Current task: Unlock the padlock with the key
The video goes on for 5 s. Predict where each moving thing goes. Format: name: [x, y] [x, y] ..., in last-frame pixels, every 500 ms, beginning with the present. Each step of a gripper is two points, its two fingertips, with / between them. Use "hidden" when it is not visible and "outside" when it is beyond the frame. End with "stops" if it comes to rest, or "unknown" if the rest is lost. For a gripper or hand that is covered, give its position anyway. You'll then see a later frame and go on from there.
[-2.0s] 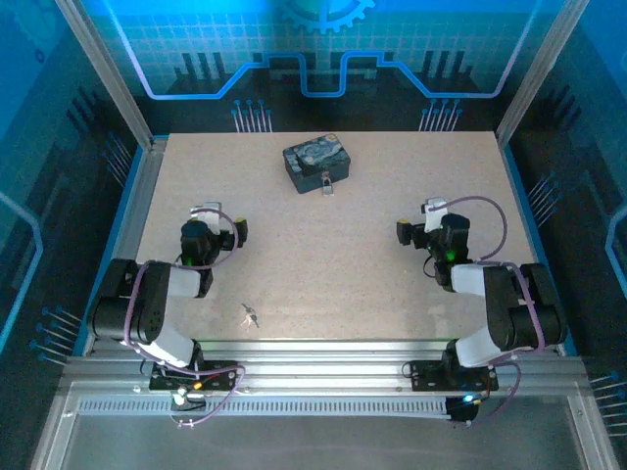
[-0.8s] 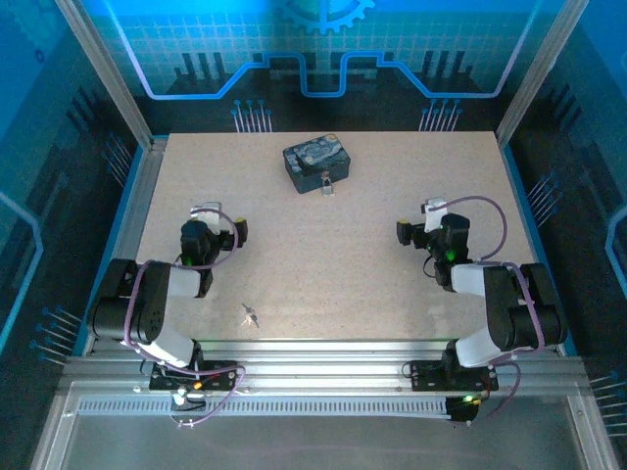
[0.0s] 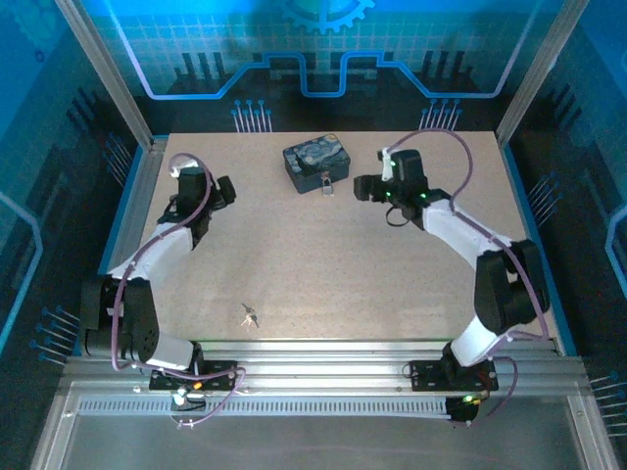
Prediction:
dark blue patterned box: [316, 163] [316, 163] [316, 163] [312, 174] [304, 199] [299, 217] stops
small metal padlock: [327, 187] [327, 187] [327, 187] [326, 197] [324, 220] [323, 236] [321, 239] [321, 239] [321, 239] [321, 239] hidden
silver keys on a ring: [250, 315] [250, 315] [250, 315] [250, 315] [250, 315] [250, 315] [250, 315] [250, 315] [250, 315] [251, 316] [298, 296]
robot's left gripper: [190, 197]/[222, 184] [221, 217]/[255, 208] [232, 222]/[266, 215] [227, 221]/[262, 215] [228, 210]/[263, 203] [235, 228]/[268, 219] [230, 279]/[254, 270] [251, 305]/[262, 302] [248, 311]/[258, 308] [251, 314]/[254, 314] [297, 288]/[298, 287]
robot's right gripper: [360, 183]/[387, 181] [336, 174]/[356, 186] [329, 161]/[345, 174] [329, 164]/[340, 173] [323, 186]/[334, 191] [317, 216]/[329, 222] [325, 204]/[342, 209] [337, 210]/[353, 215] [341, 216]/[357, 221] [342, 216]/[358, 221] [366, 215]/[381, 222]

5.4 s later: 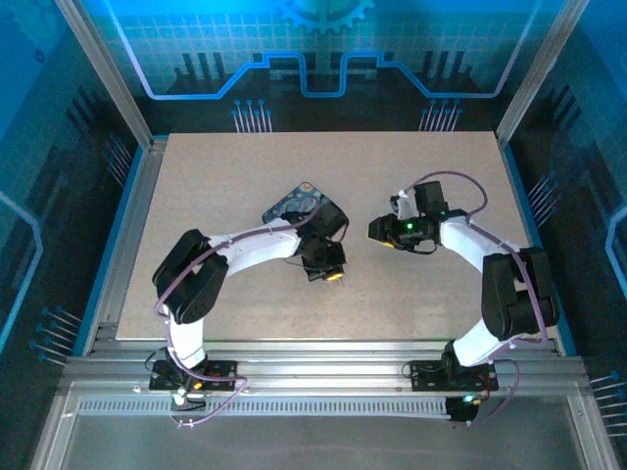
silver keys on a ring: [339, 278] [332, 265] [324, 250] [320, 245] [318, 243] [317, 237] [320, 241] [323, 244] stops
robot's left gripper: [337, 276]/[337, 275] [327, 248]/[327, 248] [319, 245]/[320, 244] [316, 245]/[317, 245] [314, 243]/[314, 242] [300, 243]/[311, 233] [285, 232]/[298, 236] [318, 241]/[321, 250] [323, 237]/[325, 245] [325, 241]/[327, 248] [326, 242]/[326, 243]
robot's right gripper: [367, 234]/[376, 239] [343, 240]/[346, 237] [332, 246]/[336, 243] [320, 248]/[323, 245] [322, 248]/[323, 247] [321, 242]/[321, 242] [333, 241]/[333, 241] [334, 246]/[334, 246] [334, 245]/[334, 245] [332, 243]/[332, 243] [337, 233]/[340, 234]

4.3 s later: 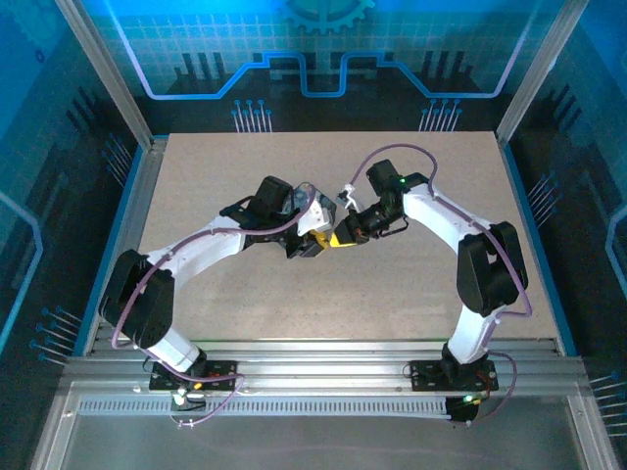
silver keys on a ring: [327, 244] [327, 242] [327, 224] [329, 201] [331, 202] [330, 204] stops
robot's left gripper: [324, 239]/[326, 247] [326, 244]/[326, 245] [325, 219]/[325, 219] [328, 200]/[328, 201] [329, 199]/[330, 199] [329, 201]/[330, 201] [328, 203]/[329, 203] stops
robot's right gripper: [333, 244]/[333, 244] [332, 243]/[334, 243] [345, 223]/[348, 223] [342, 208]/[343, 206] [336, 210]/[338, 208] [333, 209]/[335, 206] [332, 202]/[333, 199] stops

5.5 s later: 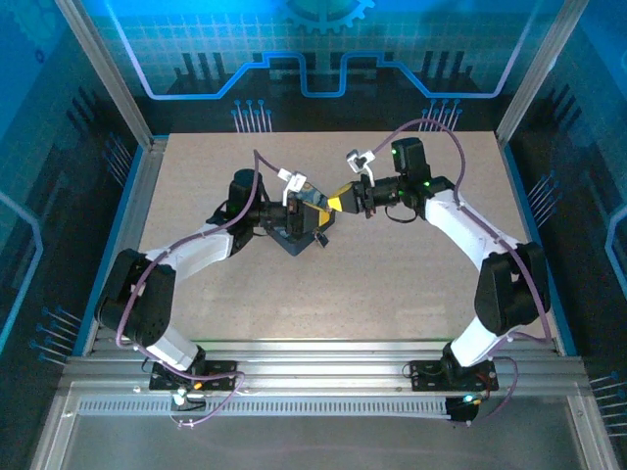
silver keys on a ring: [329, 217] [327, 220] [326, 222] [325, 222] [324, 222] [323, 222] [321, 218] [319, 209] [318, 199] [317, 192] [315, 193]
robot's left gripper: [325, 214]/[328, 217] [323, 215]/[326, 218] [323, 218]/[325, 221] [323, 220]/[324, 221] [320, 219]/[321, 221] [321, 219]/[322, 221] [320, 218]/[321, 218] [317, 200]/[317, 201] [316, 195]/[316, 196] stops
robot's right gripper: [330, 202]/[330, 202] [328, 215]/[328, 215] [327, 214]/[327, 214] [323, 213]/[323, 213] [324, 216]/[324, 216] [323, 214]/[323, 214] [321, 213]/[322, 211] [328, 198]/[330, 198] [324, 182]/[325, 183] [321, 187]/[322, 188] [317, 193]/[318, 194]

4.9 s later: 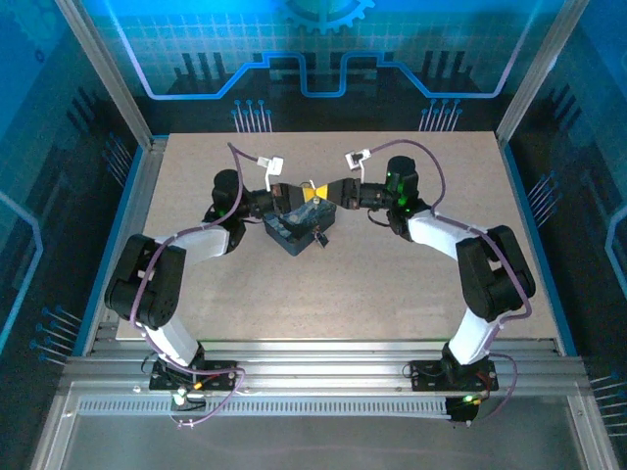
silver keys on a ring: [315, 193] [315, 192] [313, 196] [312, 208] [312, 223] [312, 225] [311, 224] [311, 225] [311, 222] [312, 212] [311, 212]
robot's left gripper: [313, 192]/[313, 192] [313, 191]/[313, 191] [312, 193]/[312, 194] [305, 202]/[308, 203] [306, 207]/[308, 209] [307, 213]/[308, 213] [306, 214]/[308, 215] [307, 217]/[307, 217] [307, 210]/[308, 210] [307, 204]/[308, 205] [306, 204]/[306, 204]
robot's right gripper: [318, 192]/[319, 193] [317, 193]/[317, 193] [316, 196]/[316, 196] [319, 211]/[319, 211] [316, 222]/[316, 222] [315, 224]/[315, 224] [315, 223]/[315, 223] [315, 223]/[315, 223] [316, 220]/[318, 219] [314, 204]/[316, 205] [312, 208]/[313, 209]

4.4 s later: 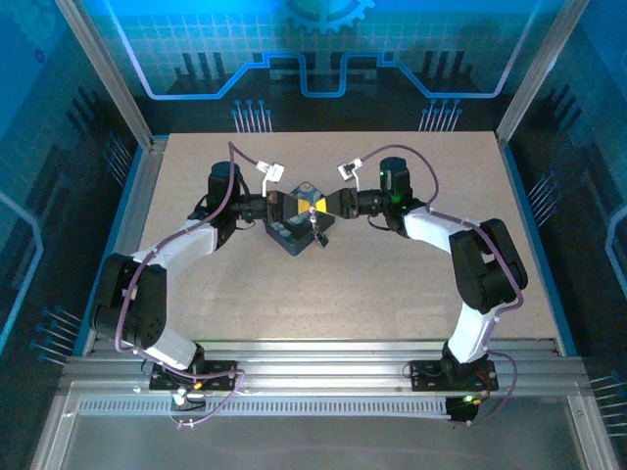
silver keys on a ring: [312, 212] [311, 212] [309, 211] [308, 210] [308, 209] [309, 210] [327, 214] [333, 220] [346, 217] [368, 215] [378, 221]
robot's left gripper: [308, 205]/[308, 205] [306, 204]/[306, 205] [305, 204]/[305, 204] [304, 203]/[304, 203] [304, 201]/[305, 201] [302, 201]/[305, 202] [278, 180]/[297, 190] [256, 134]/[281, 163] [269, 137]/[288, 160] [306, 215]/[323, 235] [312, 257]/[335, 248]
robot's right gripper: [316, 207]/[318, 208] [313, 205]/[314, 206] [311, 209]/[311, 210] [311, 207]/[311, 208] [310, 206]/[310, 206] [310, 206]/[310, 206] [330, 213]/[330, 213] [336, 219]/[336, 219] [337, 219]/[337, 219] [368, 214]/[368, 214] [378, 220]/[378, 220]

